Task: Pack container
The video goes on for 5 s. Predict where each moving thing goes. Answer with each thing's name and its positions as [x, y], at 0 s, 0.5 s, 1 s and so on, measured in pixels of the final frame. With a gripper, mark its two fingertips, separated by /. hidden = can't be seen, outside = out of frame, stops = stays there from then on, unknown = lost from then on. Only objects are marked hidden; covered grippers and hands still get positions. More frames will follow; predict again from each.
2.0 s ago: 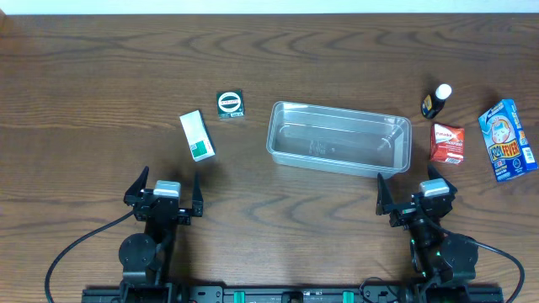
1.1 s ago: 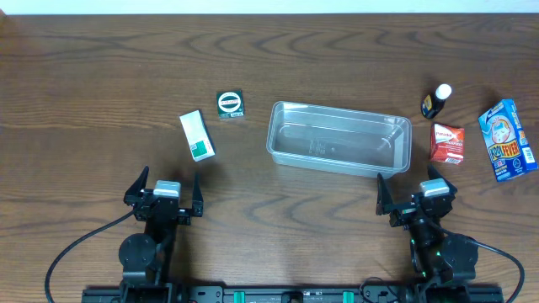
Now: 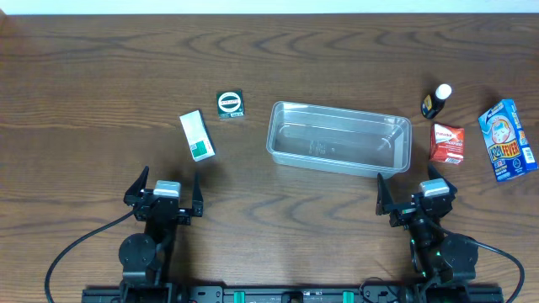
blue Kool Fever box: [507, 140] [507, 140] [507, 140] [507, 140] [507, 140] [507, 140] [507, 140] [507, 140] [508, 137] [475, 110] [420, 67]
robot's right gripper: [381, 175]/[426, 166] [381, 175]/[426, 166] [383, 171]/[426, 164] [428, 123]/[473, 132] [493, 90]/[537, 111] [505, 114]/outside [495, 120]/outside [486, 130]/[525, 128] [518, 134]/[523, 134] [526, 110]/[526, 110] [465, 38]/[465, 38]

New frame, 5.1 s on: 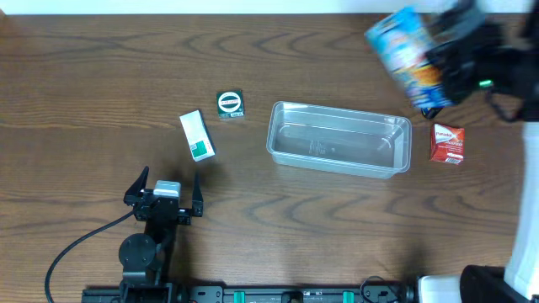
blue Kool Fever box: [409, 59] [347, 111] [308, 141] [307, 142] [307, 144] [308, 138] stops
robot's right gripper: [426, 54]/[426, 54] [346, 99]/[346, 99] [307, 132]/[307, 131] [301, 149]/[305, 135] [299, 147]/[306, 126] [307, 125]/[319, 101] [326, 111]/[351, 91] [331, 92]/[331, 92] [276, 133]/[276, 133] [266, 127]/[266, 127] [279, 121]/[279, 121]

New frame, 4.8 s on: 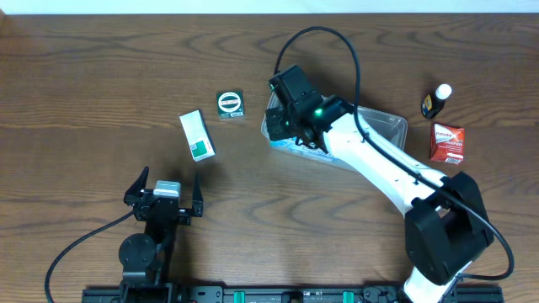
blue Kool Fever box: [309, 133] [309, 135] [307, 139] [306, 146] stops
clear plastic container: [334, 131] [334, 133] [333, 136] [333, 141] stops
robot's right gripper: [277, 122]/[277, 122] [282, 125]/[282, 125] [278, 138]/[278, 138] [279, 154]/[279, 154] [303, 120]/[303, 120] [489, 100]/[492, 101] [496, 121]/[517, 132] [450, 130]/[485, 146] [440, 140]/[473, 147] [436, 140]/[471, 145] [430, 142]/[460, 146]

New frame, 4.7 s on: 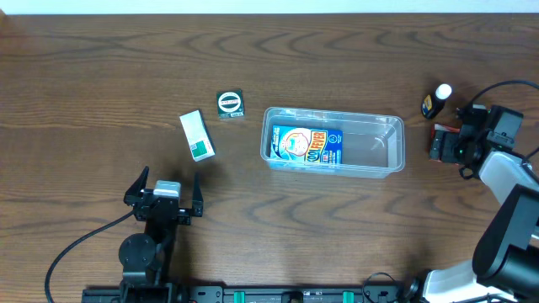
red Panadol box: [447, 143] [452, 139] [456, 135] [436, 135] [400, 137] [364, 139] [358, 142] [360, 146] [361, 149] [361, 149] [366, 151]
robot's right gripper: [434, 141]/[469, 146] [431, 143]/[457, 147] [438, 139]/[465, 143] [434, 116]/[463, 120] [351, 113]/[377, 111] [344, 136]/[370, 135] [349, 145]/[376, 144] [347, 151]/[373, 150] [350, 148]/[375, 148] [348, 145]/[376, 147] [347, 144]/[379, 146]

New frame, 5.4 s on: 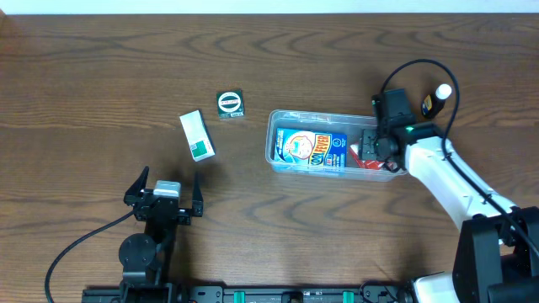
robot's right gripper: [366, 146]/[392, 148] [379, 147]/[379, 147] [386, 148]/[386, 148] [389, 147]/[389, 147] [388, 151]/[388, 151] [388, 151]/[388, 151] [393, 151]/[393, 151] [384, 150]/[384, 150] [380, 146]/[380, 146] [407, 142]/[407, 142] [396, 146]/[396, 146]

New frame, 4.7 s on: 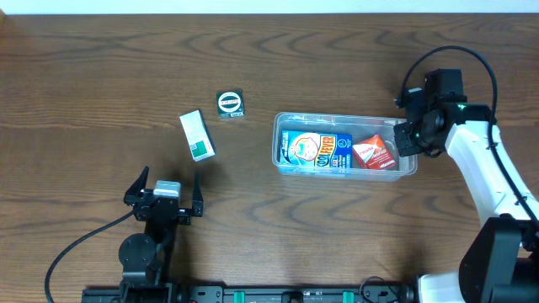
red Panadol box: [374, 153] [374, 152] [375, 150] [374, 150] [374, 150] [373, 150] [373, 150] [371, 151] [364, 153] stops
robot's right gripper: [406, 141]/[406, 141] [394, 150]/[394, 150] [390, 156]/[390, 156] [388, 150]/[388, 150] [377, 148]/[377, 148] [394, 149]/[394, 149] [397, 147]/[397, 147] [390, 150]/[390, 150] [378, 152]/[378, 152] [399, 92]/[401, 92] [465, 64]/[510, 67]

